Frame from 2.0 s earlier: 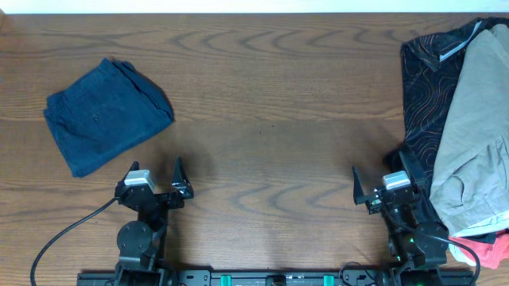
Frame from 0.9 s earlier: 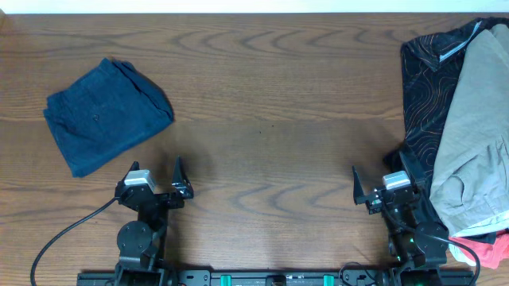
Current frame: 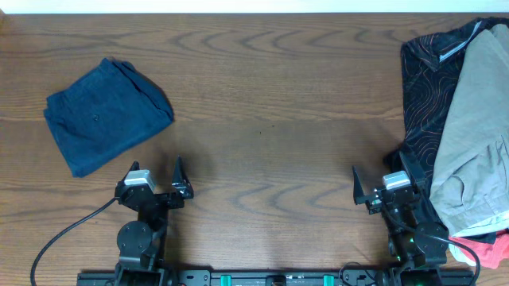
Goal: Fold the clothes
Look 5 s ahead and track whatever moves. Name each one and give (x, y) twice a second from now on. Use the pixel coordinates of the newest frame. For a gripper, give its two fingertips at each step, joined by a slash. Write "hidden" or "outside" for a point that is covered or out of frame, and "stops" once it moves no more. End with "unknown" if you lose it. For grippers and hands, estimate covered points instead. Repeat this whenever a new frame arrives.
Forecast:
khaki shorts: (479, 135) (479, 135) (479, 135) (479, 135) (479, 135) (479, 135) (479, 135) (480, 135) (476, 134) (422, 132) (378, 131)
robot's left gripper: (137, 164)/(176, 160) (137, 164)/(176, 160) (137, 164)/(176, 160) (140, 176)/(180, 171) (139, 156)/(181, 152) (143, 156)/(184, 152) stops
robot's right gripper: (354, 166)/(397, 153) (354, 166)/(397, 153) (355, 165)/(399, 154) (372, 163)/(417, 160) (381, 147)/(426, 148) (437, 131)/(475, 151) (466, 133)/(487, 151) (482, 127)/(487, 131) (456, 115)/(456, 115) (323, 102)/(324, 102) (301, 130)/(336, 122)

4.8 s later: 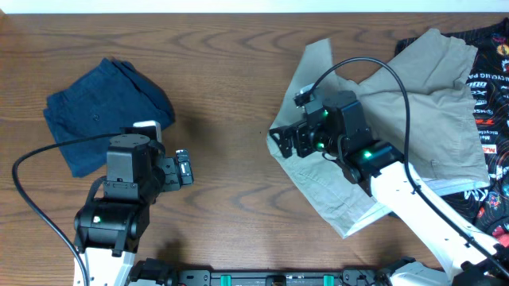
khaki shorts: (378, 131) (378, 131) (378, 131) (350, 139) (323, 146) (296, 154) (286, 150) (275, 147) (265, 143) (279, 145) (293, 147)
robot's left gripper: (143, 156)/(185, 152) (171, 161)/(207, 154) (243, 179)/(274, 170) (305, 199)/(334, 191) (311, 203)/(312, 203) (185, 146)/(185, 146) (160, 136)/(162, 135) (140, 148)/(158, 139) (161, 173)/(175, 166) (177, 174)/(191, 169) (177, 168)/(191, 163)
robot's right gripper: (273, 131)/(305, 117) (342, 142)/(380, 144) (371, 150)/(410, 162) (372, 149)/(410, 162) (369, 149)/(403, 158) (336, 146)/(365, 145) (300, 132)/(328, 122) (326, 126)/(356, 122) (288, 102)/(313, 92) (264, 92)/(287, 82) (296, 96)/(296, 96)

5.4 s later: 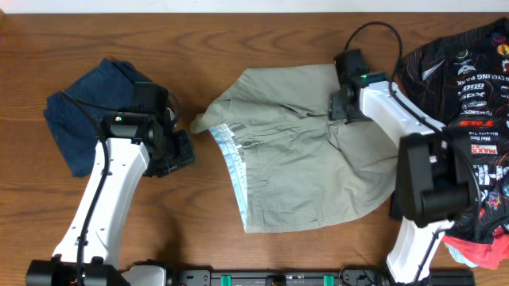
khaki shorts: (304, 149) (304, 149) (303, 147) (303, 145) (303, 142) (302, 139) (302, 139) (300, 139) (286, 140) (273, 141) (262, 141)
robot's left gripper: (178, 161)/(192, 156) (185, 167)/(199, 163) (186, 167)/(200, 163) (186, 167)/(200, 163) (186, 164)/(200, 160) (192, 178)/(214, 170) (235, 201)/(256, 198) (257, 219)/(258, 219) (175, 182)/(176, 182) (173, 206)/(174, 206) (171, 200)/(171, 200)
robot's right gripper: (337, 110)/(367, 110) (307, 107)/(330, 99) (299, 120)/(309, 115) (305, 100)/(305, 100) (364, 1)/(405, 10) (363, 86)/(405, 90) (371, 93)/(416, 97) (372, 99)/(418, 103) (367, 105)/(411, 112) (345, 97)/(379, 103) (316, 83)/(340, 83)

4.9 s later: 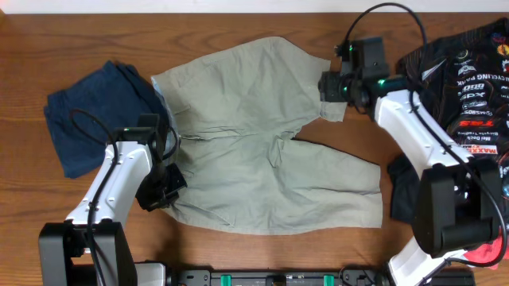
robot's left gripper: (171, 200)/(172, 200) (171, 199)/(171, 198) (171, 198)/(171, 198) (171, 193)/(172, 192) (158, 203)/(182, 192) (159, 209)/(187, 195) (161, 208)/(189, 194) (161, 209)/(189, 195) (162, 219)/(188, 203) (170, 219)/(190, 201) (178, 219)/(178, 218)
robot's right gripper: (319, 84)/(341, 84) (309, 92)/(332, 92) (321, 85)/(321, 85) (363, 50)/(395, 65) (365, 117)/(400, 135) (343, 177)/(379, 198) (330, 217)/(362, 243) (346, 211)/(367, 234) (358, 221)/(360, 223) stops

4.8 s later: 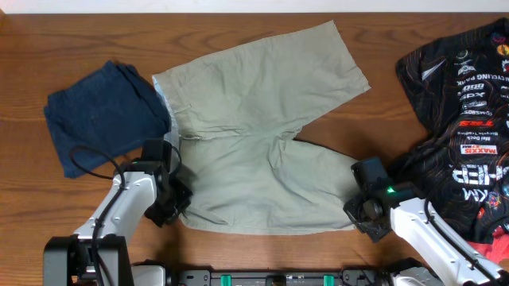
khaki shorts: (266, 134) (258, 138) (259, 139) (280, 124) (268, 119) (260, 115) (259, 114) (260, 114) (263, 116) (249, 130) (255, 140)
folded navy blue shorts: (105, 118) (101, 122) (96, 126) stops
robot's left gripper: (178, 210)/(182, 206) (170, 211)/(171, 211) (171, 213)/(172, 212) (171, 166)/(172, 166) (170, 139)/(170, 138) (151, 131)/(166, 111) (146, 154)/(168, 132) (163, 158)/(184, 139) (190, 159)/(191, 158) (178, 141)/(179, 141) (187, 116)/(187, 115)
robot's right gripper: (358, 221)/(358, 221) (364, 208)/(364, 208) (397, 176)/(397, 176) (400, 119)/(400, 119) (363, 82)/(363, 82) (326, 64)/(357, 70) (332, 98)/(355, 103) (338, 87)/(362, 92) (331, 100)/(336, 100) (272, 153)/(273, 153) (227, 192)/(231, 189)

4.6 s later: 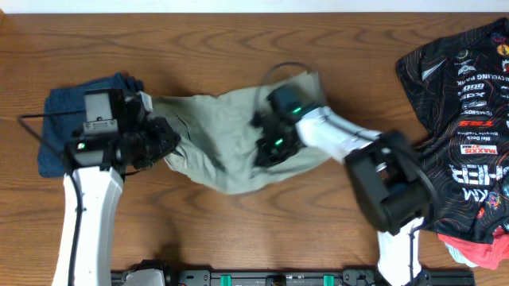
khaki shorts: (245, 133) (257, 141) (269, 149) (280, 156) (287, 157) (287, 157) (286, 157) (154, 94) (84, 108) (79, 110) (79, 110)
robot's left gripper: (175, 135)/(176, 134) (193, 118)/(193, 118) (227, 137)/(228, 137) (298, 150)/(298, 151) (236, 136)/(259, 129) (213, 139)/(238, 129) (248, 141)/(249, 141) (115, 68)/(117, 67) (68, 119)/(92, 88) (154, 119)/(193, 114) (158, 137)/(202, 143)
robot's right gripper: (255, 166)/(256, 166) (236, 186)/(242, 184) (320, 142)/(330, 142) (330, 162)/(338, 163) (367, 143)/(380, 146) (366, 129)/(381, 132) (366, 130)/(382, 133) (366, 131)/(382, 134) (364, 128)/(383, 131) (369, 126)/(398, 135) (392, 136)/(423, 146)

